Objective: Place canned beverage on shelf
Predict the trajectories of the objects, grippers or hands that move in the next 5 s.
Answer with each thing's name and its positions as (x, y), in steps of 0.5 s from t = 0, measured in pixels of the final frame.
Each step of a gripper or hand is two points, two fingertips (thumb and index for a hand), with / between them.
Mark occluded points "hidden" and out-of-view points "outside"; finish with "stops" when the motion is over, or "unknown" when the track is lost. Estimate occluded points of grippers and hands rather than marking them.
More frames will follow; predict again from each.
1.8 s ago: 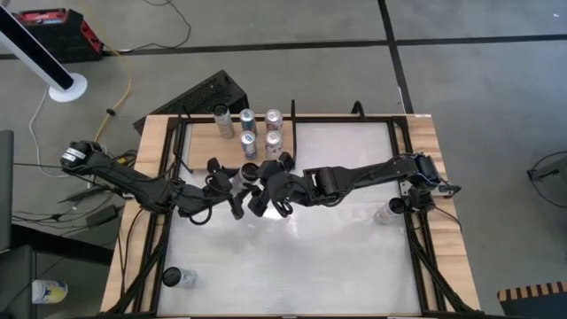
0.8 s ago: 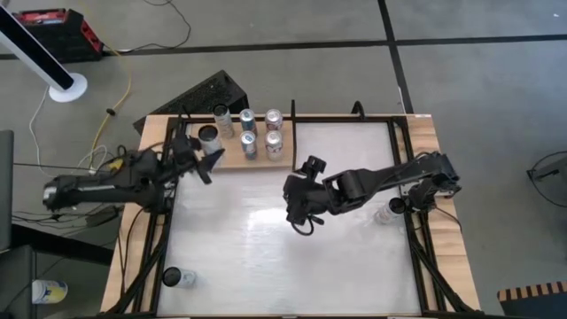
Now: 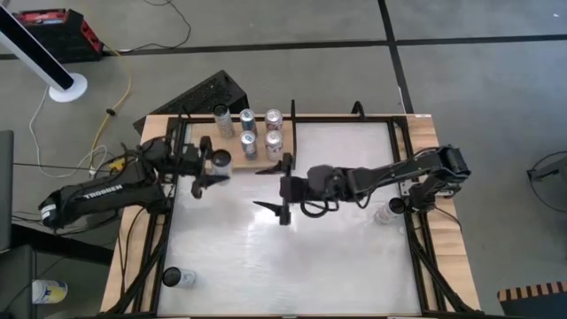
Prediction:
white can with black lid: (221, 167) (230, 178) (239, 190) (248, 197) (256, 202) (264, 207) (270, 215) stops
robot's left gripper: (231, 160)/(229, 174) (239, 186)/(234, 201) (251, 188)/(247, 203) (253, 187)/(249, 202) (252, 178)/(251, 201) (247, 192)/(245, 215) (248, 191)/(246, 213) (249, 190)/(247, 213) (255, 191)/(252, 214) (275, 198)/(272, 223) (280, 202)/(276, 226)
robot's right gripper: (254, 199)/(257, 172) (240, 198)/(240, 171) (235, 203)/(235, 176) (236, 199)/(236, 180) (246, 203)/(248, 185) (257, 214)/(259, 198) (261, 217)/(263, 200) (261, 220)/(263, 200) (269, 217)/(269, 193) (288, 217)/(289, 192) (288, 218)/(289, 194)

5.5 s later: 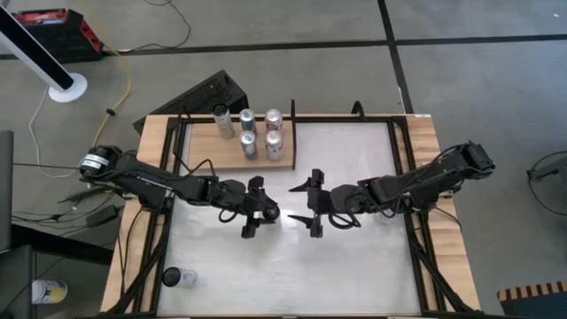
white can with black lid: (272, 217) (237, 191) (227, 166) (221, 149) (223, 146) stops
robot's left gripper: (278, 206)/(276, 221) (243, 180)/(243, 195) (223, 143)/(226, 157) (225, 133)/(227, 145) (224, 130)/(226, 141) (225, 126)/(227, 140) (224, 124)/(227, 138) (223, 125)/(224, 141) (237, 177)/(230, 196) (247, 197)/(239, 216) (247, 196)/(240, 215)
robot's right gripper: (288, 216)/(289, 192) (287, 214)/(289, 190) (288, 215)/(290, 191) (288, 216)/(290, 191) (288, 215)/(290, 191) (288, 215)/(290, 191) (289, 215)/(291, 191) (289, 217)/(292, 194) (329, 233)/(337, 213) (369, 228)/(387, 215) (376, 225)/(386, 204)

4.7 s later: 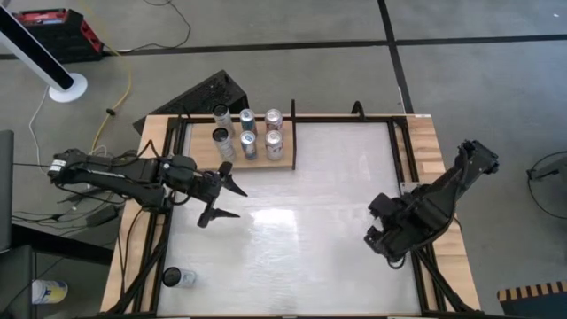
white can with black lid: hidden (390, 211) (390, 211) (390, 211) (384, 213) (374, 217) (353, 218) (291, 208) (257, 199) stops
robot's left gripper: (247, 196)/(240, 215) (247, 196)/(240, 215) (248, 193)/(242, 212) (248, 193)/(242, 212) (248, 193)/(242, 213) (248, 194)/(242, 213) (244, 199)/(237, 217) (239, 207)/(231, 225) (233, 204)/(228, 222) (234, 202)/(229, 220) (234, 198)/(230, 216)
robot's right gripper: (371, 228)/(387, 213) (385, 219)/(395, 199) (395, 208)/(405, 191) (393, 214)/(403, 198) (390, 217)/(401, 200) (392, 214)/(403, 198) (368, 220)/(376, 207) (293, 209)/(297, 192) (267, 205)/(266, 189) (267, 207)/(265, 187) (277, 208)/(275, 186)

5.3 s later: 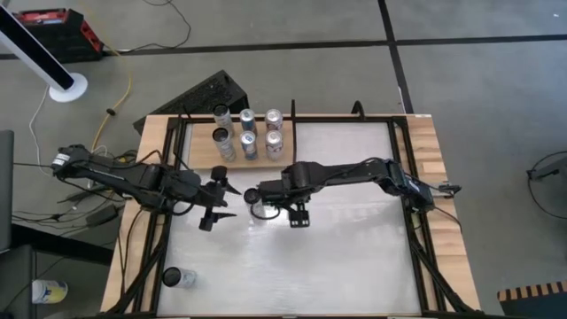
white can with black lid: (254, 203) (254, 203) (254, 203) (254, 203) (254, 203) (253, 201) (247, 194) (231, 187) (228, 186) (223, 183) (213, 169)
robot's left gripper: (242, 195)/(237, 214) (254, 191)/(246, 208) (262, 190)/(254, 207) (264, 191)/(256, 207) (262, 192)/(255, 208) (260, 192)/(255, 205) (253, 182)/(249, 196) (234, 172)/(232, 187) (231, 172)/(229, 188) (226, 169)/(224, 184) (215, 155)/(217, 170)
robot's right gripper: (297, 211)/(297, 189) (326, 215)/(330, 192) (333, 217)/(338, 195) (332, 218)/(336, 196) (331, 217)/(335, 195) (328, 218)/(333, 196) stops

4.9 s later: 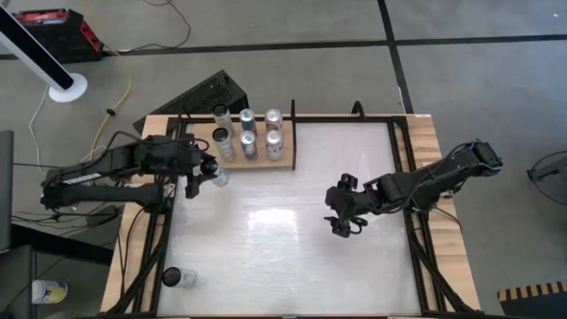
white can with black lid: (214, 173) (208, 155) (203, 139) (201, 134) stops
robot's left gripper: (216, 159)/(218, 174) (207, 141)/(210, 155) (204, 129)/(207, 142) (200, 111)/(205, 122) (200, 106)/(206, 118) (205, 118)/(209, 129) (203, 117)/(208, 129) stops
robot's right gripper: (324, 219)/(329, 197) (324, 216)/(328, 195) (322, 207)/(327, 186) (322, 202)/(326, 180) stops

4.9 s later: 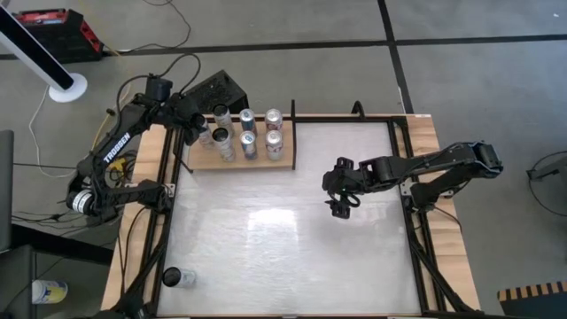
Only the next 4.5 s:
hand on the left: outside outside outside outside outside outside outside outside (389, 16)/(383, 18) (419, 58)/(412, 62)
hand on the right: outside outside outside outside outside outside outside outside (486, 10)/(493, 17) (506, 53)/(512, 59)
robot's left gripper: (200, 115)/(207, 128) (199, 108)/(207, 123) (206, 113)/(212, 129) (203, 123)/(207, 134) (201, 133)/(201, 133) (199, 130)/(199, 130) (196, 126)/(196, 126) (193, 123)/(193, 123) (197, 128)/(197, 128) (209, 165)/(209, 165)

